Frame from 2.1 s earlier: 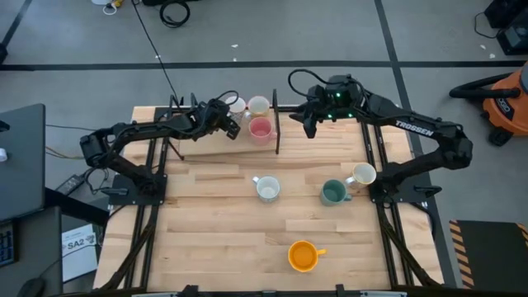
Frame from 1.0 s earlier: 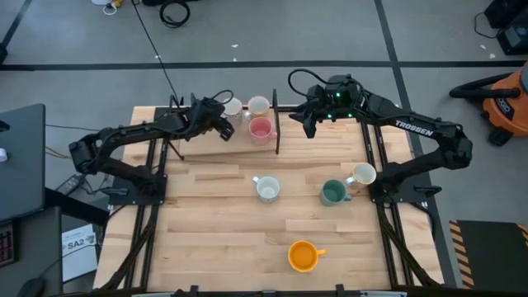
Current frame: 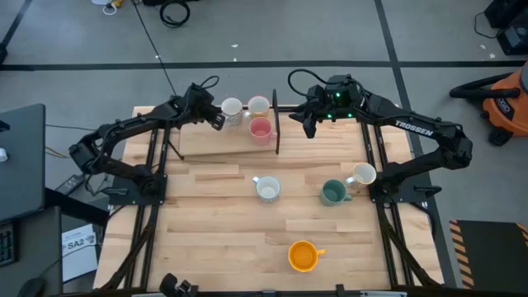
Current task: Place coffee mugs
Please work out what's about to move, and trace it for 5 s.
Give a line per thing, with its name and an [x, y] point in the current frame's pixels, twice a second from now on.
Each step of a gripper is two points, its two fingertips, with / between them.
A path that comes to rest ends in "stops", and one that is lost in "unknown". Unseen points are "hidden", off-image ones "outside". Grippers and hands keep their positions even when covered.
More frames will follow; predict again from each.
robot's left gripper: [212, 109]/[219, 113] [218, 105]/[224, 109] [214, 98]/[221, 102] [228, 120]/[232, 127] [242, 165]/[240, 174] [253, 177]/[251, 186] [258, 177]/[255, 185] [258, 175]/[255, 183] [260, 176]/[257, 185] [260, 180]/[257, 186] [258, 181]/[257, 185]
robot's right gripper: [288, 117]/[291, 111] [288, 117]/[291, 111] [288, 117]/[290, 112] [284, 134]/[285, 129] [282, 154]/[283, 148] [283, 162]/[283, 155] stops

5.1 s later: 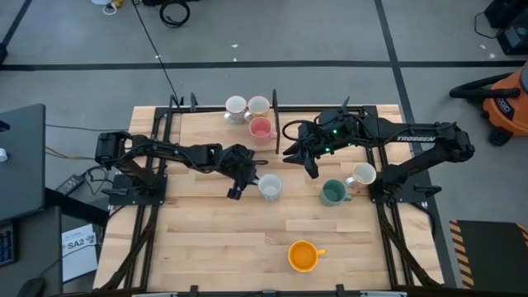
white mug with blue-grey pattern: [269, 187] [264, 180] [259, 176] [256, 178] [258, 179] [259, 179] [259, 179] [260, 178] [262, 177] [262, 176] [258, 174]
robot's left gripper: [258, 180]/[257, 184] [255, 172]/[254, 177] [243, 171]/[243, 175] [237, 174]/[237, 180] [239, 174]/[239, 179] [246, 163]/[244, 173] [251, 164]/[247, 175] [254, 168]/[250, 179] [252, 170]/[251, 174] [252, 170]/[251, 174] [247, 170]/[246, 174]

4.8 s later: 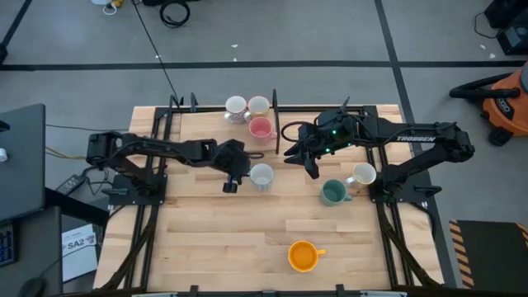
white mug with blue-grey pattern: [262, 177] [249, 166] [229, 146] [224, 134] [219, 122] [215, 112] stops
robot's left gripper: [250, 171]/[250, 175] [240, 162]/[240, 166] [212, 144]/[214, 148] [194, 123]/[197, 126] [199, 111]/[202, 114] [204, 114]/[207, 117] [203, 113]/[206, 116] [203, 112]/[207, 117] [198, 108]/[205, 115] [200, 110]/[206, 118] [208, 120]/[213, 129]

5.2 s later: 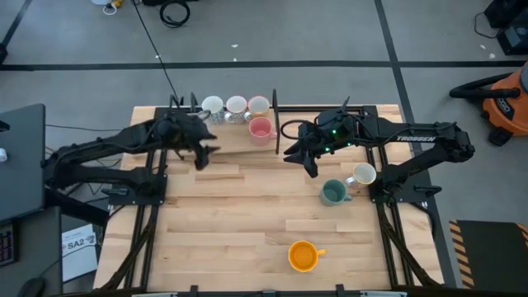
green mug: [334, 193] [334, 193] [334, 193] [334, 193] [334, 193] [332, 194] [318, 195] [293, 178] [262, 153] [236, 134] [238, 135]
robot's left gripper: [218, 138]/[221, 148] [225, 162]/[225, 174] [226, 165]/[225, 176] [226, 165]/[225, 176] [226, 165]/[225, 176] [226, 163]/[226, 175] [221, 142]/[225, 153] [218, 143]/[222, 155] [211, 147]/[213, 158] [205, 149]/[208, 160] [205, 149]/[208, 160]
robot's right gripper: [284, 161]/[284, 155] [290, 183]/[290, 176] [311, 184]/[312, 177] [327, 181]/[328, 174] [330, 186]/[331, 180] [330, 187]/[332, 182] [324, 186]/[324, 184] [301, 172]/[302, 171] [259, 141]/[260, 140] [239, 125]/[239, 123] [240, 128]/[240, 126]

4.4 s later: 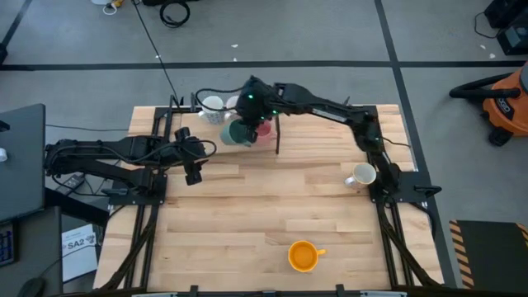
robot's left gripper: [205, 149]/[208, 160] [205, 149]/[208, 160] [218, 144]/[223, 154] stops

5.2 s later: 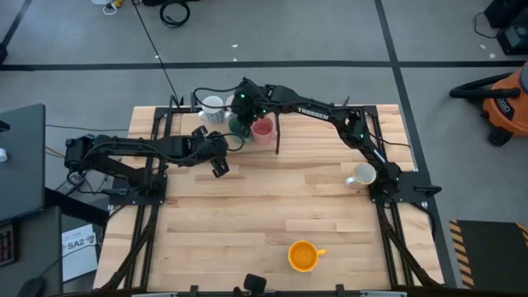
yellow mug: [304, 256] [304, 256] [304, 256] [304, 256] [304, 256] [304, 256] [304, 256] [304, 256] [304, 257] [304, 255] [286, 225]
robot's right gripper: [237, 121]/[239, 117] [242, 119]/[244, 115] [266, 146]/[267, 141] [279, 204]/[280, 199] [286, 238]/[287, 232] [297, 245]/[298, 239] [300, 245]/[301, 240] [301, 244]/[302, 239] [305, 247]/[306, 242] [305, 245]/[306, 243] [302, 236]/[303, 234]

